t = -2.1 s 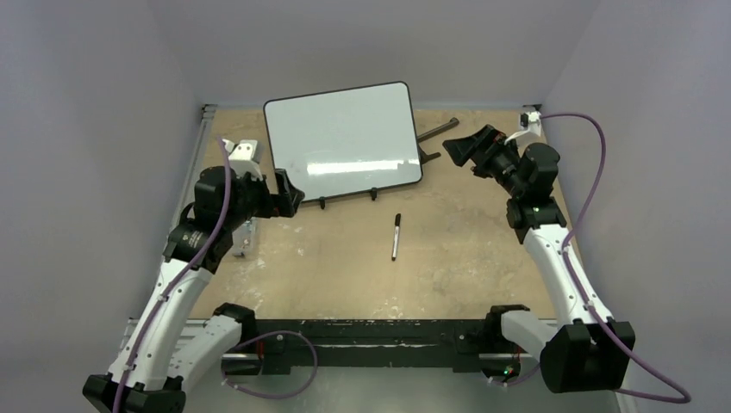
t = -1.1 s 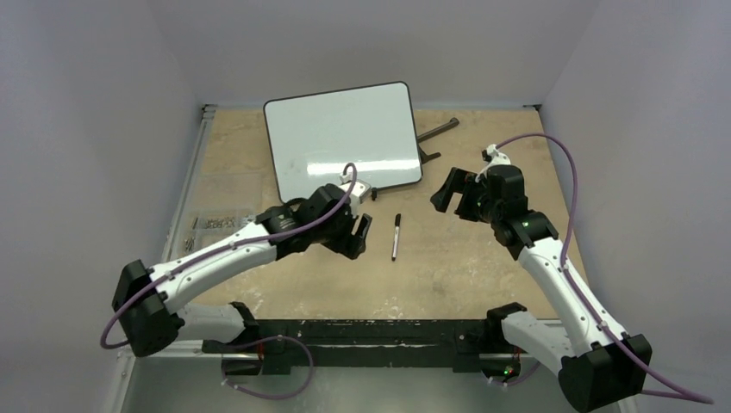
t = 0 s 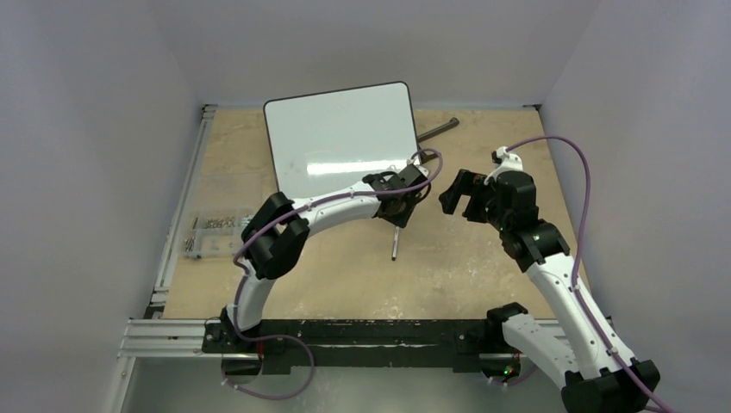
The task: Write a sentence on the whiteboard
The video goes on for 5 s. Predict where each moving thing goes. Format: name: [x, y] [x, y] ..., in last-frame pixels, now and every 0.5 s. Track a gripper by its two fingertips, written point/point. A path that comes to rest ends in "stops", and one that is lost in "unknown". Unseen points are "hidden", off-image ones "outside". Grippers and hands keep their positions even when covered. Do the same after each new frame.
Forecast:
white marker pen: [395, 237] [396, 237] [393, 234] [391, 229] [382, 201] [387, 194] [392, 186] [392, 179] [391, 175] [388, 178] [386, 184]
black marker cap: hidden hidden hidden hidden hidden [383, 172] [385, 165] [384, 158] [382, 153] [377, 156] [372, 164]
robot's left gripper: [393, 217]/[401, 221] [395, 220]/[403, 224] [400, 222]/[402, 222] [398, 214]/[400, 215] [384, 180]/[386, 180] [384, 171]/[385, 170] [384, 166]/[386, 165] [391, 160]/[393, 159] [372, 170]/[397, 160] [323, 155]/[355, 180] [343, 168]/[350, 210]
robot's right gripper: [441, 195]/[474, 201] [441, 195]/[474, 200] [441, 195]/[473, 200] [434, 194]/[465, 197] [427, 192]/[453, 189] [411, 192]/[428, 188] [403, 190]/[409, 189] [395, 195]/[398, 193] [396, 195]/[397, 195] stops

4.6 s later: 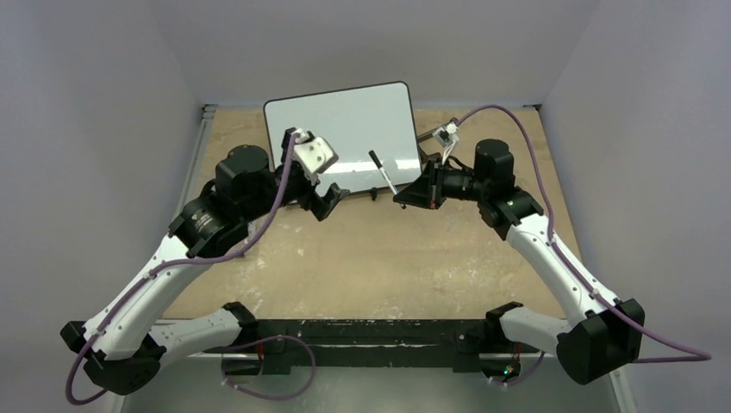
white marker pen: [387, 180] [385, 185] [378, 199] [376, 201] [374, 196] [380, 184] [386, 176] stops
black marker cap: [375, 159] [371, 165] [366, 185] [360, 191] hidden hidden hidden hidden hidden hidden hidden
robot's left gripper: [323, 154]/[349, 189] [351, 167]/[353, 209] [375, 169]/[369, 201] [366, 190]/[366, 193] [361, 192]/[361, 194] [368, 185]/[369, 188] [375, 183]/[376, 186] [375, 185]/[376, 188] [375, 185]/[376, 188] [375, 185]/[375, 188] [375, 175]/[377, 195]
robot's right gripper: [395, 197]/[395, 196] [393, 201]/[393, 201] [384, 209]/[384, 209] [385, 206]/[386, 206] [381, 192]/[395, 186] [381, 177]/[394, 174] [378, 180]/[385, 179] [376, 185]/[380, 184] [376, 186]/[378, 185] stops

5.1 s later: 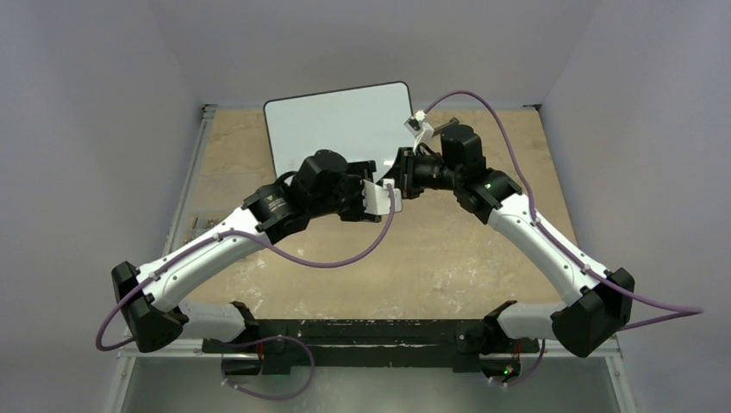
white marker pen: [386, 181] [380, 187] [375, 191] [376, 190] [375, 190] [383, 191] [394, 191] [403, 187] [411, 184] [415, 186] [421, 190]
robot's left gripper: [368, 172]/[371, 200] [340, 176]/[346, 205] [354, 190]/[357, 208] [360, 191]/[361, 195] [360, 188]/[361, 191] [360, 190]/[361, 194] [327, 184]/[328, 187] [326, 205]/[328, 208] [340, 245]/[342, 247] [345, 251]/[347, 253] [344, 249]/[352, 256]
robot's right gripper: [372, 189]/[374, 189] [373, 188]/[375, 188] [374, 190]/[375, 189] [374, 189]/[375, 188] [376, 188]/[378, 187] [378, 190]/[380, 190] [394, 192]/[395, 191] [401, 184]/[402, 184] [406, 182]/[408, 181] [412, 183]/[414, 182] [416, 187]/[419, 186]

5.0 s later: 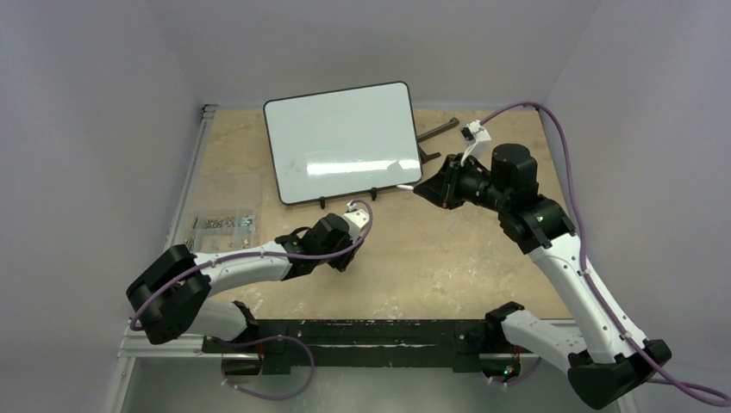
white marker pen: [421, 191] [427, 196] [427, 196] [425, 194] [418, 193] [415, 194] [415, 195] [415, 195] [416, 202] [417, 204] [419, 207]
robot's left gripper: [343, 248]/[353, 256] [326, 227]/[352, 250] [273, 165]/[311, 177] [267, 113]/[303, 120] [265, 98]/[292, 99] [256, 107]/[269, 102] [268, 135]/[274, 130] [275, 144]/[277, 142] [277, 157]/[280, 155] [260, 156]/[279, 147] [256, 111]/[273, 105]
robot's right gripper: [417, 187]/[419, 187] [423, 194]/[425, 193] [421, 193]/[423, 192] [419, 191]/[421, 191] [411, 191]/[414, 191] [408, 192]/[410, 192] [407, 193]/[409, 193] [407, 194]/[409, 193] [409, 200]/[411, 199] [412, 201]/[414, 200] [413, 205]/[415, 205]

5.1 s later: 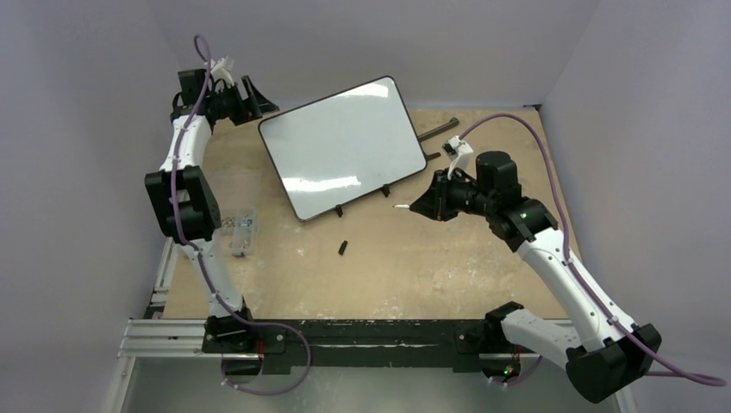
black-framed whiteboard: [345, 146] [345, 146] [345, 146] [351, 153] [356, 161] [374, 176] stops
white marker pen: [419, 208] [419, 209] [419, 210] [419, 210] [419, 211] [415, 208] [409, 207] [393, 191] [366, 183] [348, 183] [339, 173]
robot's left gripper: [262, 114]/[277, 107] [286, 99]/[292, 95] [302, 108]/[306, 105] [310, 113]/[312, 112] [326, 124]/[327, 124] [348, 138]/[349, 137] [325, 138]/[329, 136] [325, 145]/[326, 144] [327, 145]/[327, 145] [332, 148]/[332, 148] [333, 148]/[333, 148]
robot's right gripper: [412, 205]/[415, 205] [411, 207]/[413, 207] [411, 209]/[413, 208] [411, 209]/[413, 209] [411, 209]/[413, 209] [409, 206]/[411, 206] [404, 205]/[406, 204] [387, 188]/[389, 187] [362, 182]/[364, 181] [341, 185]/[343, 184] [332, 170]/[334, 168]

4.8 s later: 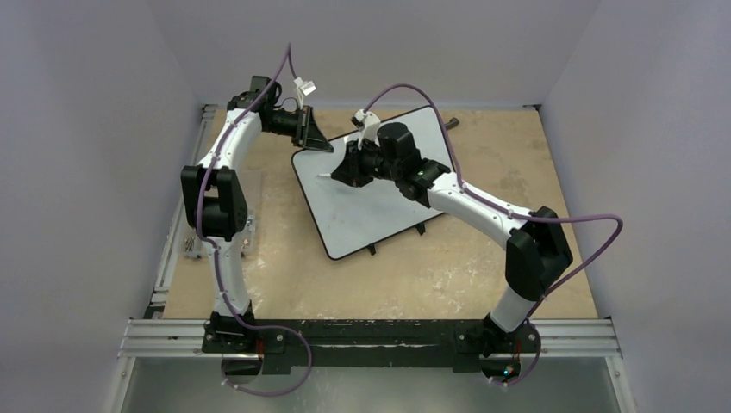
white marker pen: [340, 176] [337, 168] [337, 169] [345, 192] [345, 182] [345, 174] [344, 174] [346, 178] [350, 184] stops
robot's right gripper: [334, 174]/[336, 173] [329, 167]/[331, 166] [330, 168]/[332, 167] [338, 191]/[340, 190] [339, 184]/[341, 183] [337, 171]/[339, 170] [337, 172]/[339, 171] [333, 181]/[336, 180] [337, 184]/[339, 183] [346, 186]/[349, 185] [343, 185]/[346, 184]

